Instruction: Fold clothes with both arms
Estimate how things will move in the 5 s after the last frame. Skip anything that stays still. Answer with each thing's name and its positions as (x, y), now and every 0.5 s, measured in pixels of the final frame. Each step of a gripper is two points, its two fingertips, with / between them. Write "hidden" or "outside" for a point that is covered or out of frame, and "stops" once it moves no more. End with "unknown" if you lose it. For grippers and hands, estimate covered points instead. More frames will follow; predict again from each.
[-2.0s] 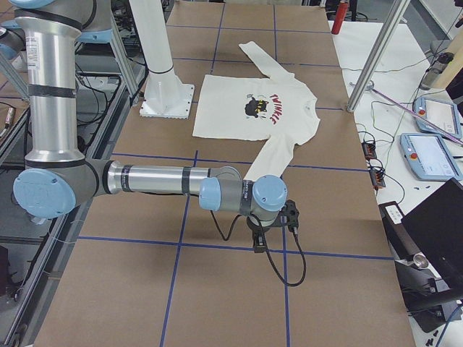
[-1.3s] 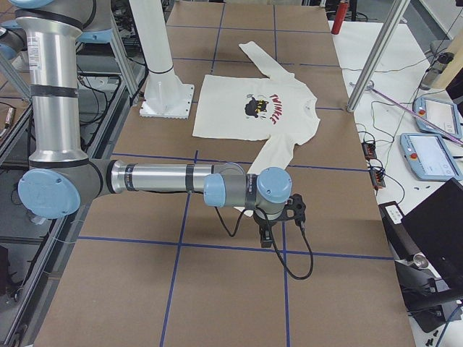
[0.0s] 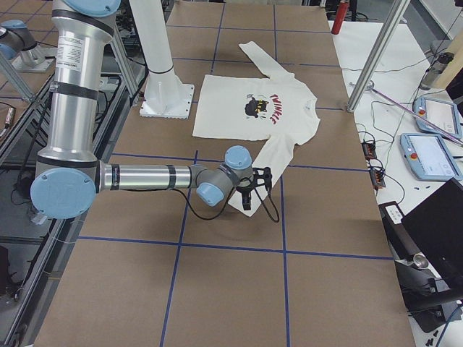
robot's right gripper: (248, 187)/(249, 207) (241, 194)/(242, 213) (239, 196)/(239, 214) (238, 199)/(238, 217) (237, 201)/(237, 217) (238, 204)/(238, 213) (242, 205)/(242, 205) (256, 176)/(256, 176) (282, 129)/(282, 129) (292, 80)/(292, 80) (278, 67)/(278, 68)

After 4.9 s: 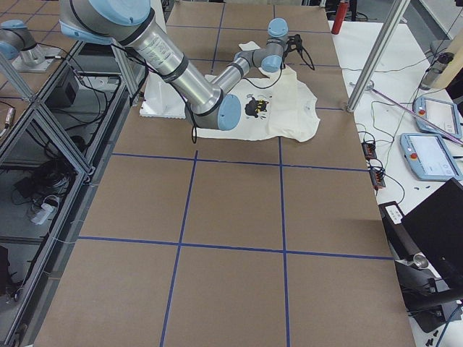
robot's left gripper: outside outside outside outside outside/(264, 4) (252, 16)/(255, 21) (242, 35)/(246, 40) (243, 39)/(246, 45) (243, 39)/(247, 46) stops
robot's right gripper: (281, 66)/(281, 66) (271, 70)/(271, 70) (267, 63)/(268, 66) (265, 57)/(268, 70) (268, 63)/(270, 76) (277, 90)/(280, 102) (277, 110)/(282, 124) stops

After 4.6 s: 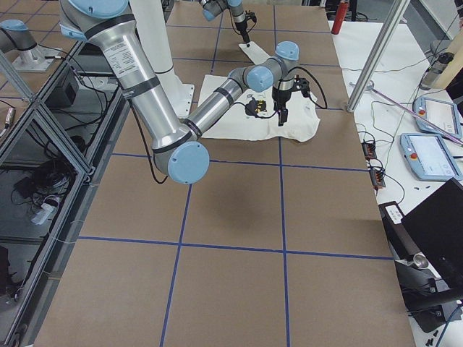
robot's left gripper: (244, 41)/(247, 47) (245, 43)/(247, 47) (246, 44)/(247, 47) (246, 45)/(246, 45) (253, 42)/(253, 42) (275, 43)/(275, 43) (289, 49)/(289, 49) (283, 71)/(284, 71) (283, 94)/(283, 94) (281, 113)/(284, 116) (277, 107)/(281, 114)
robot's right gripper: (276, 111)/(280, 125) (275, 110)/(280, 125) (275, 110)/(280, 124) (276, 110)/(280, 125) (272, 116)/(276, 130) (261, 131)/(264, 146) (259, 138)/(261, 153) (259, 139)/(261, 155) (259, 139)/(261, 155) (260, 139)/(262, 154) (263, 136)/(264, 152)

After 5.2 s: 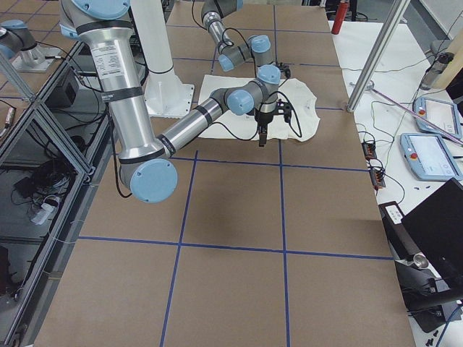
robot's left gripper: (272, 102)/(276, 110) (254, 67)/(253, 74) (242, 43)/(240, 50) (241, 43)/(239, 50) (241, 43)/(240, 50) (241, 43)/(239, 50) (241, 43)/(240, 50) (237, 46)/(237, 53) (216, 59)/(218, 66) (205, 70)/(207, 78) (206, 74)/(208, 81)
robot's right gripper: (261, 131)/(261, 146) (243, 119)/(241, 133) (217, 123)/(214, 137) (202, 129)/(198, 142) (200, 129)/(196, 140) (198, 135)/(197, 136) (197, 136)/(197, 136) (197, 130)/(197, 130) (199, 127)/(198, 127) stops

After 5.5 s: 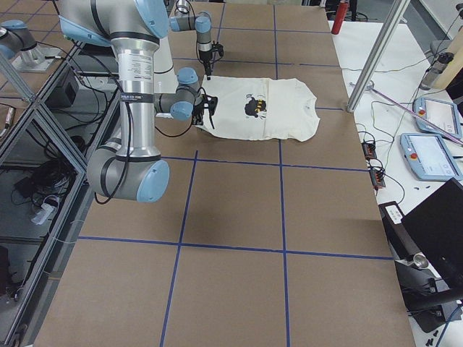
white long-sleeved printed shirt: (258, 108) (258, 108) (257, 108) (257, 107) (254, 106) (248, 105) (241, 104) (240, 104) (246, 104) (251, 104) (256, 103)
robot's left gripper: (207, 74)/(208, 80) (206, 75)/(208, 80) (206, 77)/(207, 79) (206, 77)/(207, 78) (206, 73)/(206, 74) (202, 65)/(202, 65) (189, 59)/(189, 59) (191, 57)/(191, 57) (208, 55)/(208, 55) (229, 54)/(229, 55) (248, 55)/(248, 55)
robot's right gripper: (201, 124)/(201, 125) (202, 124)/(202, 125) (202, 125)/(202, 125) (202, 125)/(202, 126) (202, 125)/(202, 126) (194, 119)/(194, 119) (178, 111)/(178, 111) (190, 108)/(190, 109) (213, 112)/(213, 112) (229, 116)/(229, 117) (253, 112)/(253, 112)

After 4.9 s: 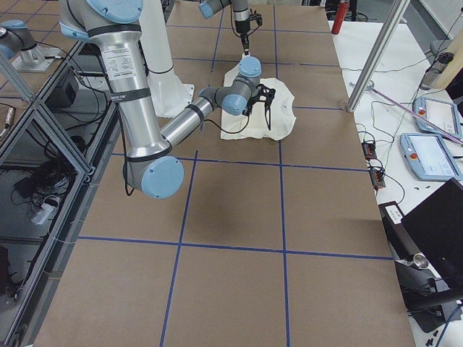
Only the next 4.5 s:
robot's left gripper: (246, 55)/(246, 55) (257, 58)/(257, 58) (268, 63)/(268, 64) (272, 66)/(272, 67) (277, 70)/(277, 71) (277, 71)/(277, 71) (278, 65)/(282, 70) (272, 56)/(278, 64) stops
robot's right gripper: (250, 112)/(249, 113) (270, 113)/(270, 113) (275, 122)/(275, 122) (279, 123)/(278, 123) (282, 123)/(281, 124) (282, 125)/(282, 126) (283, 120)/(279, 129) (259, 119)/(254, 133) (240, 125)/(236, 139) (239, 128)/(235, 139)

